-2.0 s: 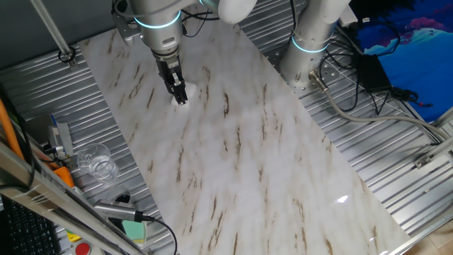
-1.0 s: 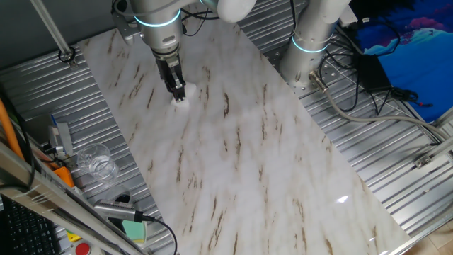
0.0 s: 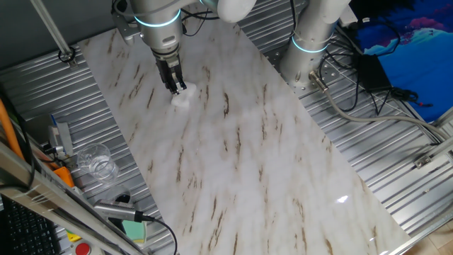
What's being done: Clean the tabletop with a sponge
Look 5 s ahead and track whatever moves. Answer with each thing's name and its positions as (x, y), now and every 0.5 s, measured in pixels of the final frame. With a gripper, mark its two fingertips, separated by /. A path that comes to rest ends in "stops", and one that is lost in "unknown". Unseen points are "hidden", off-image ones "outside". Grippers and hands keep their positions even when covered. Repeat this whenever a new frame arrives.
gripper: (175, 94)/(175, 94) (175, 94)/(175, 94) (175, 94)/(175, 94) (175, 94)/(175, 94) (175, 94)/(175, 94) (175, 94)/(175, 94) (175, 94)/(175, 94) (176, 94)/(176, 94) (174, 96)/(174, 96) (171, 96)/(171, 96) (166, 93)/(166, 93)

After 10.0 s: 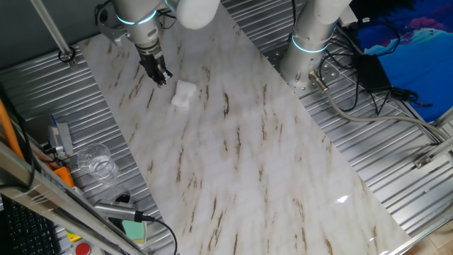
gripper: (162, 87)/(162, 87) (163, 84)/(163, 84) (169, 84)/(169, 84) (169, 84)/(169, 84) (169, 85)/(169, 85) (170, 86)/(170, 85) (178, 90)/(171, 87) (186, 96)/(168, 89) (188, 97)/(170, 88) (183, 96)/(174, 91) (178, 93)/(178, 93)

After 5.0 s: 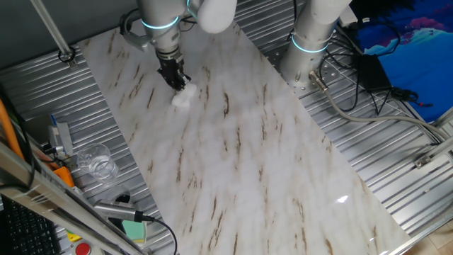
white sponge: (184, 94) (184, 94) (184, 94) (184, 94) (184, 94) (183, 95) (184, 99) (185, 106) (186, 109) (189, 111) (193, 115)
gripper: (178, 93)/(178, 93) (178, 93)/(178, 93) (178, 93)/(175, 91) (180, 96)/(174, 92) (180, 101)/(172, 96) (178, 100)/(174, 98) (177, 103)/(176, 103) (179, 114)/(179, 114) (180, 115)/(180, 115) (182, 118)/(182, 117) (189, 124)/(188, 124)

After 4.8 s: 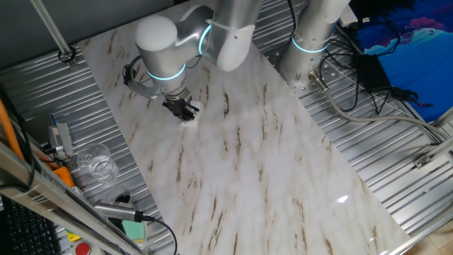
white sponge: (191, 113) (195, 117) (198, 118) (199, 118) (200, 118) (200, 121) (201, 127) (202, 136) (202, 143) (197, 153) (196, 145)
gripper: (186, 121)/(185, 121) (192, 126)/(192, 126) (195, 128)/(194, 128) (196, 127)/(196, 127) (196, 127)/(195, 127) (196, 127)/(196, 127) (197, 136)/(197, 135) (200, 147)/(200, 146) (197, 154)/(197, 154) (192, 162)/(192, 162) (190, 154)/(190, 154)

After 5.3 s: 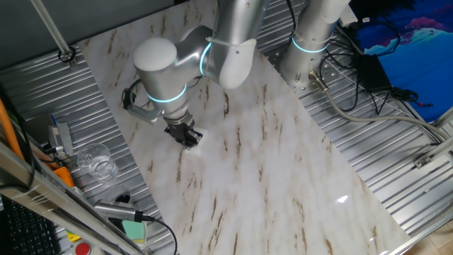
white sponge: (195, 141) (200, 128) (198, 116) (197, 108) (198, 104) (199, 105) (200, 107) (200, 112) (199, 117) (198, 119) (197, 120)
gripper: (189, 147)/(189, 147) (193, 132)/(193, 132) (193, 120)/(192, 120) (192, 114)/(192, 114) (193, 106)/(193, 106) (195, 109)/(195, 109) (195, 118)/(195, 118) (195, 125)/(194, 125) (195, 128)/(194, 128) stops

